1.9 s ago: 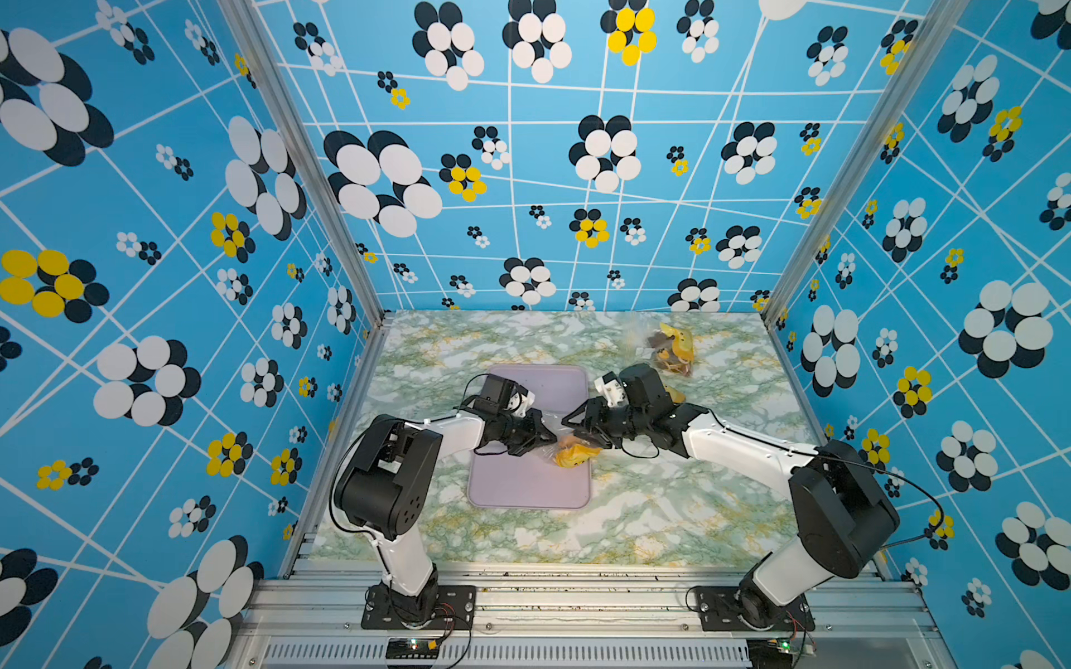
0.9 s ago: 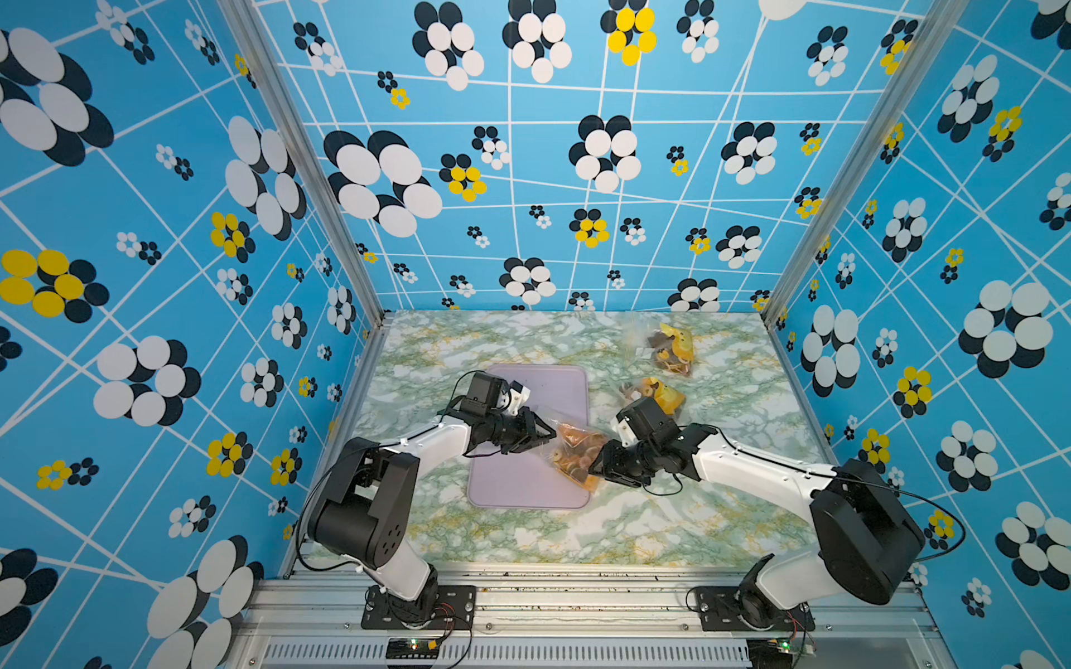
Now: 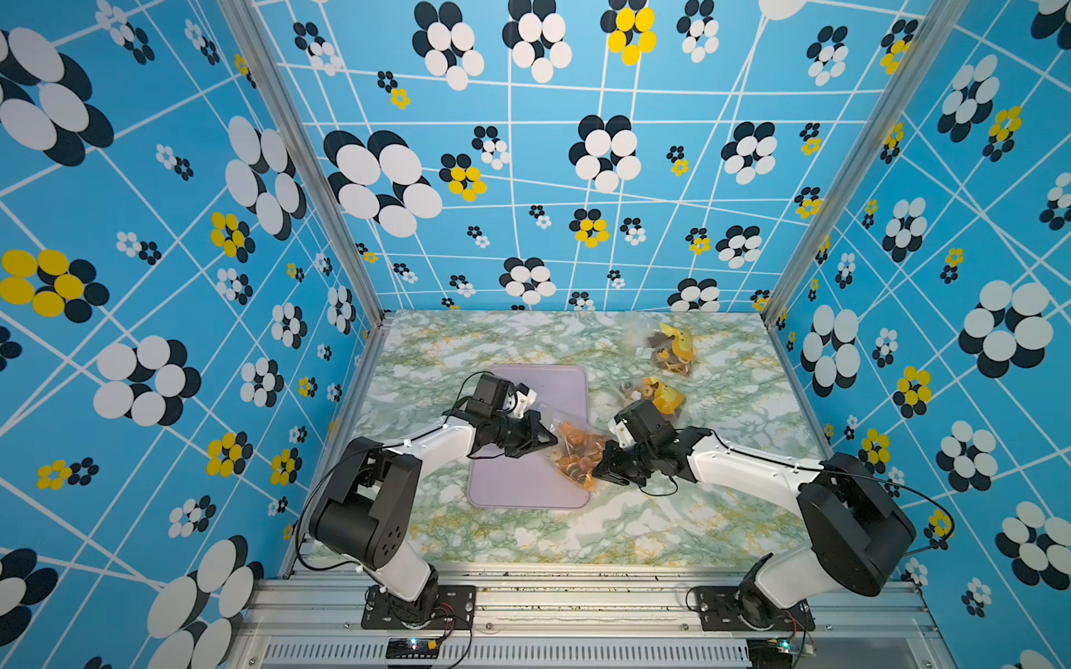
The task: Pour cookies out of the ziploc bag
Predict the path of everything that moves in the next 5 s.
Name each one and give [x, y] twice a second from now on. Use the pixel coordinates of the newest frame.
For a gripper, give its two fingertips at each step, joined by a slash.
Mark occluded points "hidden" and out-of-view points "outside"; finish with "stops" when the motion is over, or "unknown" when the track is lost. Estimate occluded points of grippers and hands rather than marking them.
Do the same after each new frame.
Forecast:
clear ziploc bag with yellow print: [576, 450] [576, 440] [572, 408] [563, 393] [562, 393] [561, 390] [558, 384] [557, 380] [554, 379] [555, 384] [562, 391]
pile of small assorted cookies: [577, 455] [576, 450] [572, 415] [563, 400] [561, 400] [559, 397] [556, 391] [554, 388] [550, 387] [552, 390] [559, 394]
robot's left gripper: [557, 442]/[557, 442] [561, 425]/[561, 425] [554, 392]/[555, 392] [544, 371]/[544, 371] [535, 387]/[550, 374] [528, 386]/[539, 379] [532, 386]/[536, 383] [524, 383]/[526, 382] [517, 381]/[518, 380] [509, 389]/[523, 379] [517, 383]/[532, 371]
robot's right gripper: [593, 474]/[594, 475] [594, 440]/[594, 440] [593, 399]/[593, 399] [580, 381]/[581, 381] [580, 383]/[580, 384] [577, 376]/[578, 376] [575, 367]/[576, 368] [573, 359]/[574, 359] [573, 358]/[573, 359] [573, 361]/[574, 361] [578, 381]/[578, 382]

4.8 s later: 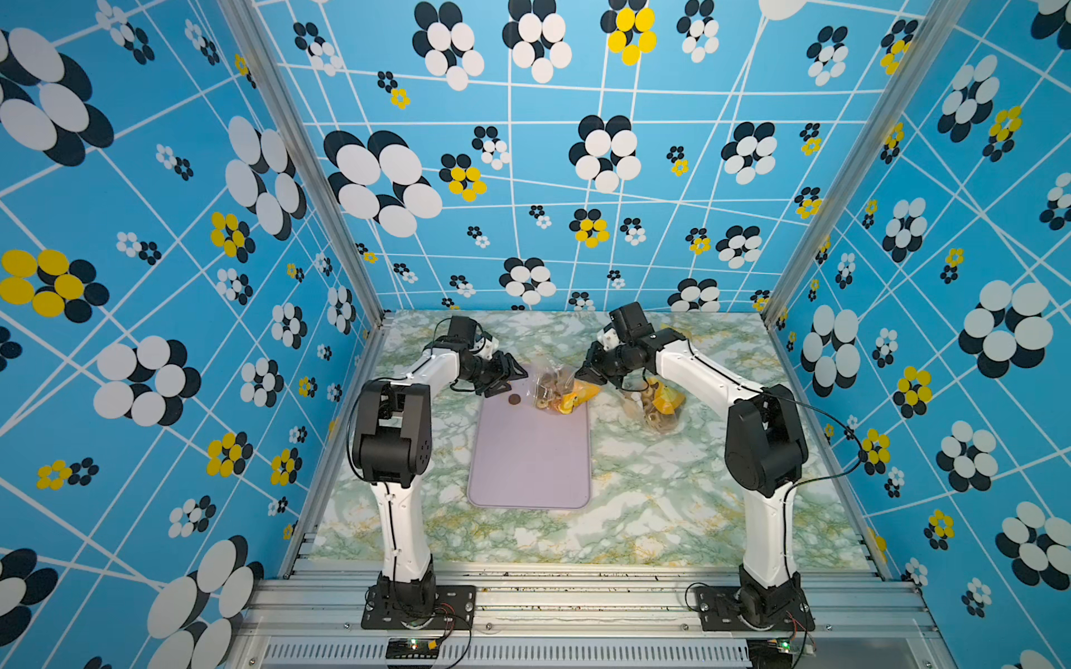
pile of small assorted cookies: [557, 393] [561, 396] [566, 396] [560, 390] [551, 386] [542, 386] stops
robot's left gripper: [512, 387]/[527, 375] [534, 387]/[547, 377] [552, 389]/[554, 387] [541, 382]/[542, 382] [528, 380]/[528, 380] [521, 381]/[521, 381] [519, 386]/[519, 386] [515, 381]/[515, 381] [515, 380]/[515, 380] [522, 384]/[522, 384] [530, 387]/[531, 387]
robot's right gripper: [576, 376]/[576, 376] [581, 382]/[582, 383] [589, 385]/[589, 386] [585, 369]/[585, 369] [580, 354]/[580, 355] [567, 351]/[568, 352] [562, 354]/[563, 354] [563, 354]/[563, 354] [562, 349]/[563, 349] [566, 352]/[566, 353] [572, 352]/[573, 353]

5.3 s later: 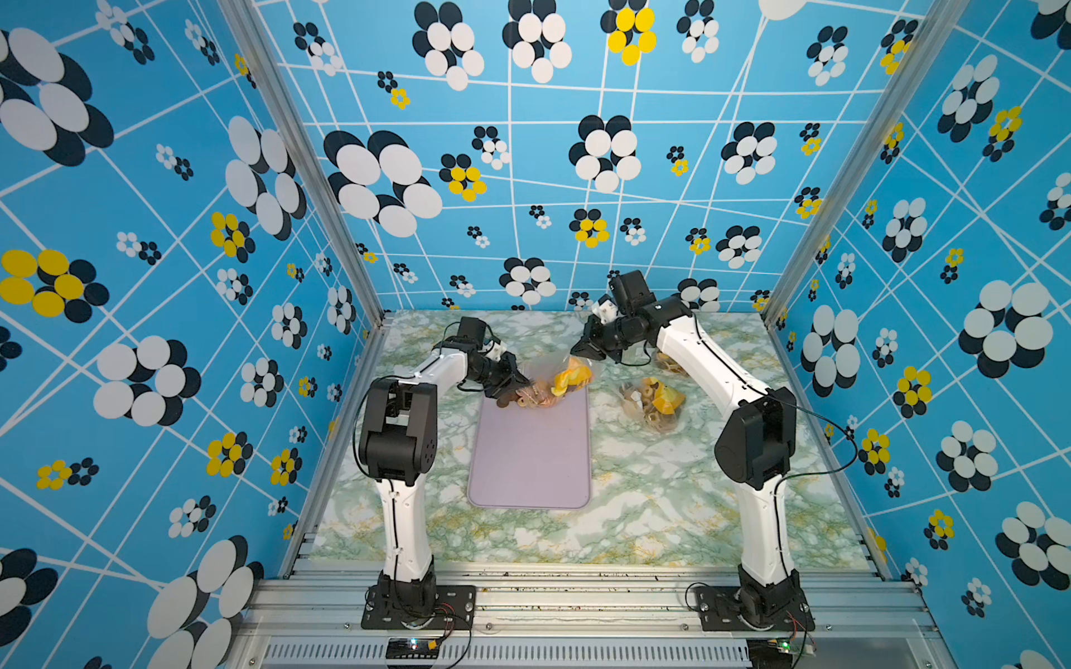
robot's left gripper: [529, 384]/[529, 384] [522, 381]/[522, 381] [525, 384]/[526, 384] [524, 388]/[525, 388] [524, 389]/[525, 389] [524, 389]/[525, 389] [523, 391]/[523, 390] [504, 386]/[533, 369] [554, 388]/[594, 395] [570, 386]/[601, 400] [567, 386]/[577, 391]
robot's right gripper: [572, 352]/[573, 352] [571, 351]/[571, 351] [566, 349]/[566, 349] [557, 354]/[558, 354] [555, 362]/[556, 362] [554, 360]/[554, 361] [556, 370]/[556, 370] [552, 360]/[577, 372] [624, 362]/[657, 383] [644, 384]/[676, 407] [647, 381]/[677, 404]

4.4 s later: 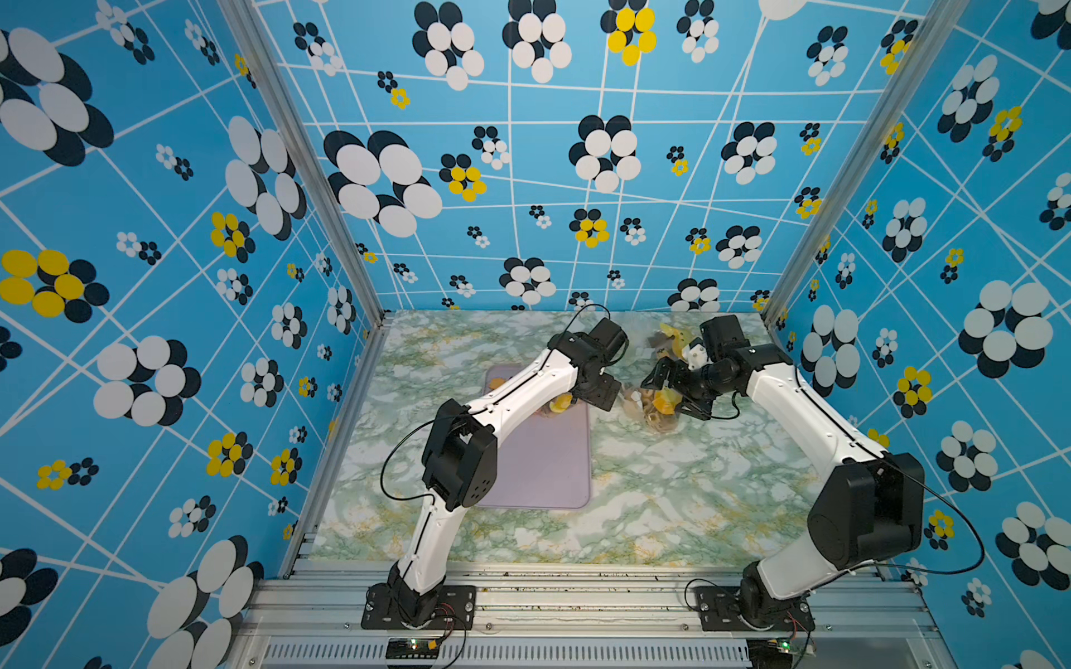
robot's left gripper: [570, 384]/[605, 400] [569, 386]/[582, 392] [566, 386]/[566, 386] [570, 378]/[570, 378] [561, 373]/[561, 373] [543, 369]/[543, 369] [536, 370]/[537, 370] stops
robot's right gripper: [643, 386]/[675, 408] [647, 380]/[678, 403] [644, 384]/[674, 407] [629, 384]/[659, 405] [620, 386]/[646, 404] [569, 376]/[592, 385] [563, 373]/[582, 380] [562, 375]/[565, 376] [560, 367]/[560, 367] stops

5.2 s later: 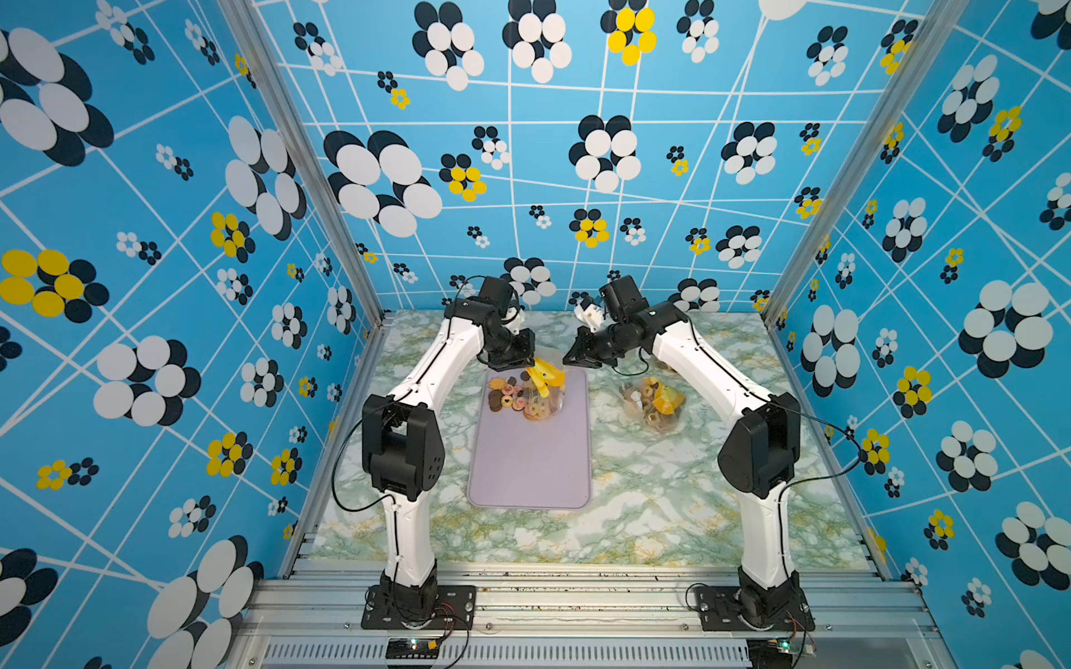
clear ziploc bag with yellow print: [544, 386] [547, 385] [550, 384] [555, 383] [557, 381] [551, 389] [545, 376] [541, 369] [539, 380] [538, 391] [509, 347]
robot's left gripper: [534, 364]/[534, 364] [535, 362]/[535, 362] [539, 364]/[539, 364] [542, 362]/[542, 362] [544, 365]/[544, 365] [536, 359]/[536, 359] [533, 366]/[533, 366] [523, 375]/[524, 375] [522, 350]/[522, 350] [518, 374]/[518, 374] [493, 327]/[494, 327]
robot's right gripper: [564, 362]/[565, 362] [568, 360]/[568, 361] [577, 352]/[577, 352] [580, 360]/[591, 365] [609, 355]/[642, 367] [626, 376]/[660, 389] [634, 372]/[669, 385] [640, 375]/[675, 389] stops

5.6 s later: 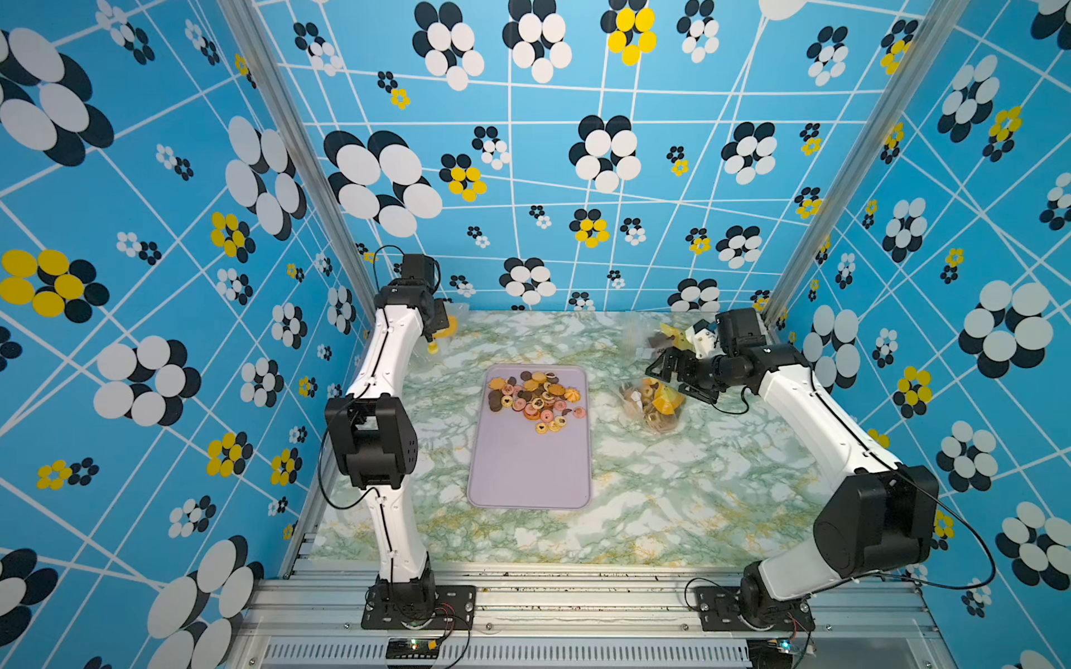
clear ziploc bag with yellow print: [440, 329] [407, 343] stops
clear ziploc bag of cookies with yellow print: [653, 403] [653, 403] [653, 403] [653, 403] [654, 404] [655, 406] [655, 409] [653, 417] [647, 428] [642, 430] [638, 432]
robot's left gripper: [425, 325]/[425, 325] [421, 352]/[423, 352] [406, 348]/[443, 346] [450, 351]/[486, 337] [488, 367]/[514, 347] [493, 370]/[517, 348] [498, 371]/[523, 350] [527, 389]/[553, 370] [529, 391]/[555, 372] [519, 405]/[545, 385] [516, 401]/[541, 381]
robot's right gripper: [647, 372]/[678, 388] [660, 384]/[693, 401] [663, 396]/[697, 411] [641, 380]/[659, 386] [619, 387]/[631, 390] [623, 400]/[628, 401] [628, 411]/[628, 411] [623, 440]/[623, 440] [602, 444]/[610, 447] [597, 411]/[612, 412] [595, 428]/[607, 427]

